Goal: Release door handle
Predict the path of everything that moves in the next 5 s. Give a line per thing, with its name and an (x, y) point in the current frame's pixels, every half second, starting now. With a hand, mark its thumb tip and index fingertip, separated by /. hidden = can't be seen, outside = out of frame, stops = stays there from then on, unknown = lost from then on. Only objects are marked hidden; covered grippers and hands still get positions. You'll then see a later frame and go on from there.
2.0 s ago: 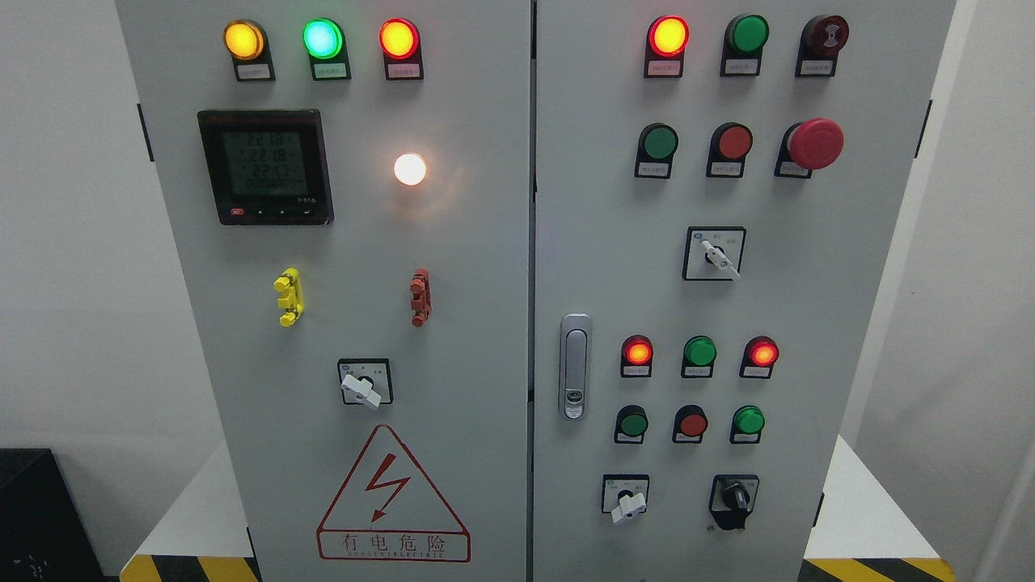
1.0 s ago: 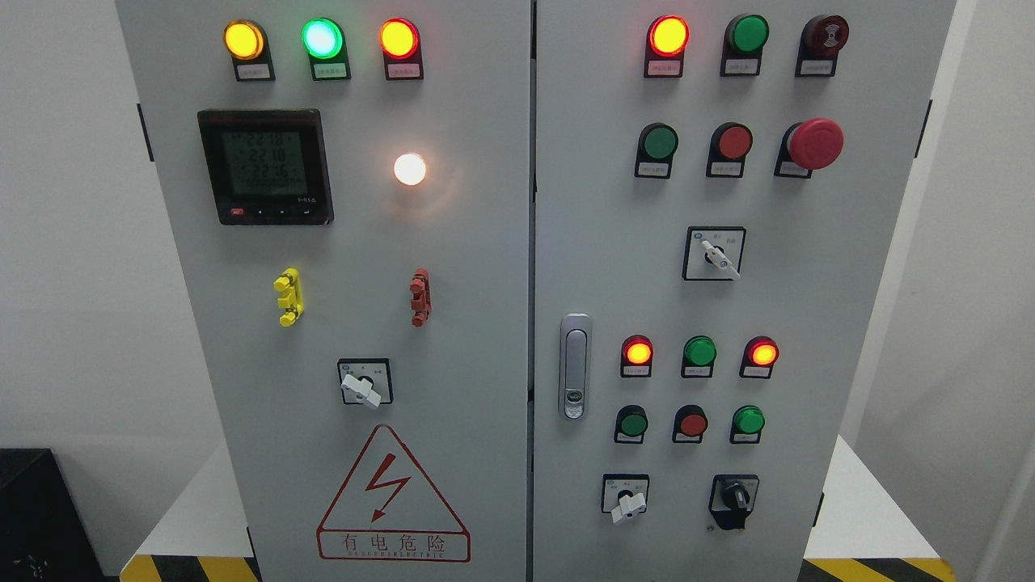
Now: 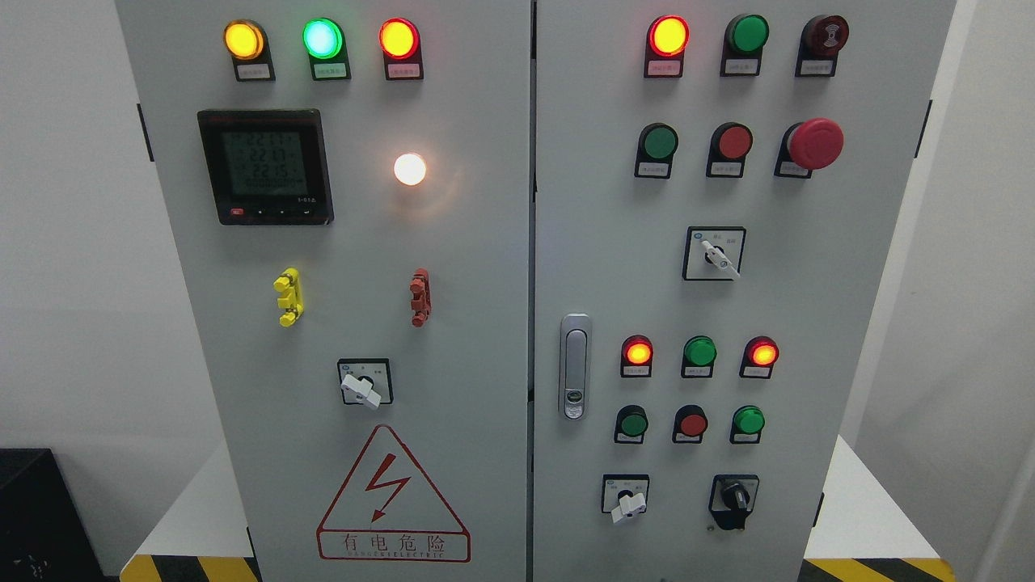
grey robot hand: outside (641, 580)/(677, 558) (602, 578)/(640, 507) (584, 554)/(625, 456) (560, 520)/(597, 424) (538, 491)/(572, 398) (529, 491)/(564, 399) (530, 488)/(564, 398) (536, 481)/(571, 395) stops

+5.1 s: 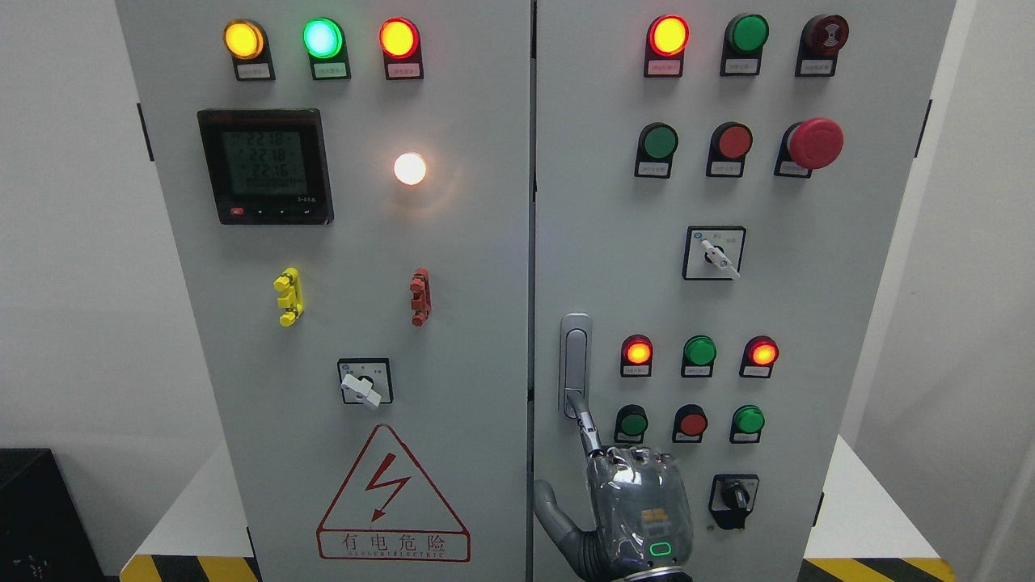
grey robot hand: (540, 483)/(574, 396) (541, 487)/(574, 396) (543, 492)/(574, 399) (544, 497)/(576, 403) (545, 501)/(577, 407) (545, 502)/(577, 407) (545, 499)/(577, 410) (546, 495)/(577, 436) (549, 488)/(587, 462) (555, 466)/(602, 457) (561, 433)/(611, 430)

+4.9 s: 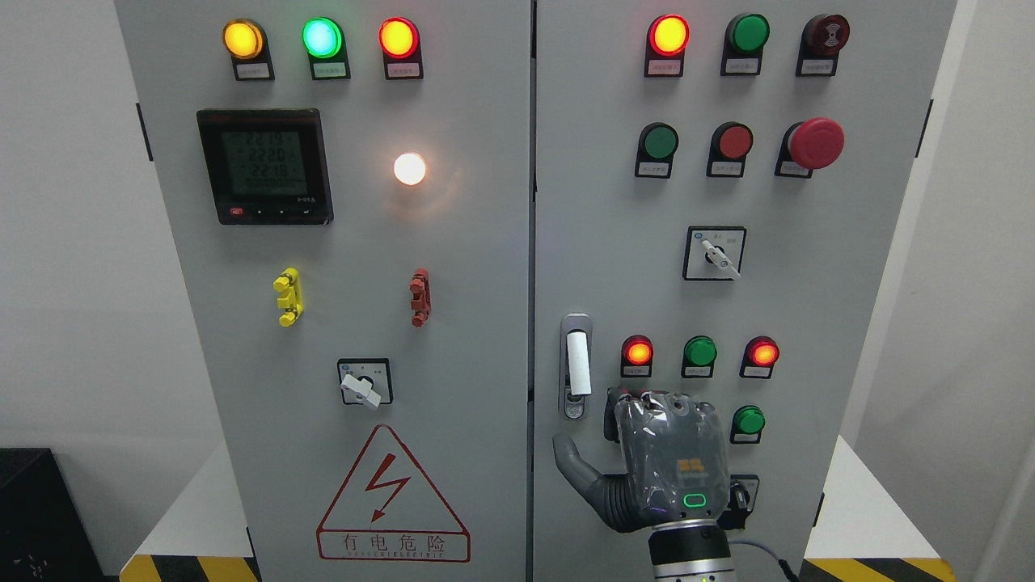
grey robot hand: (561, 436)/(611, 433) (560, 416)/(610, 413) (561, 399)/(611, 399) (561, 394)/(611, 395) (561, 392)/(611, 393) (564, 391)/(616, 393) (568, 391)/(621, 393) (572, 390)/(627, 393) (577, 390)/(632, 392) (584, 387)/(637, 390) (590, 384)/(643, 387)

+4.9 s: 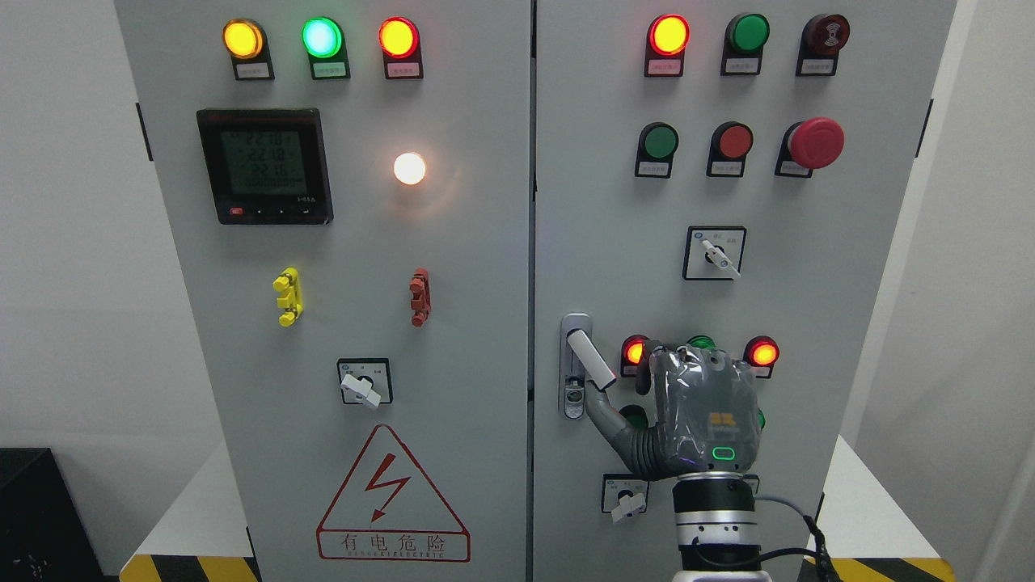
grey robot hand: (589, 385)/(642, 388) (597, 380)/(648, 385) (602, 377)/(653, 382) (608, 374)/(659, 378) (615, 371)/(665, 374) (619, 367)/(669, 369) (620, 367)/(670, 370) (617, 394)/(664, 401) (628, 458)/(668, 434) (675, 475)/(716, 401) (726, 449)/(784, 347)

